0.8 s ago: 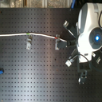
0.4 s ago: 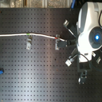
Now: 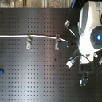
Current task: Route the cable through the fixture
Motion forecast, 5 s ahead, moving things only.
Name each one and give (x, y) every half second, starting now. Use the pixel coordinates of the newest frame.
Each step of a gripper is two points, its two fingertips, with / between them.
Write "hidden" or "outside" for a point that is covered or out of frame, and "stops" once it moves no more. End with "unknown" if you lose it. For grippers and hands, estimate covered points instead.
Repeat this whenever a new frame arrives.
robot's right gripper: (78, 45)/(78, 44) (79, 45)/(79, 44) (77, 46)/(77, 45) (76, 46)/(76, 45) (78, 43)/(78, 42) (76, 44)/(77, 43) (75, 43)/(76, 42) (78, 41)/(79, 40) (79, 40)/(79, 39) (78, 38)/(79, 38) (78, 38)/(79, 38)

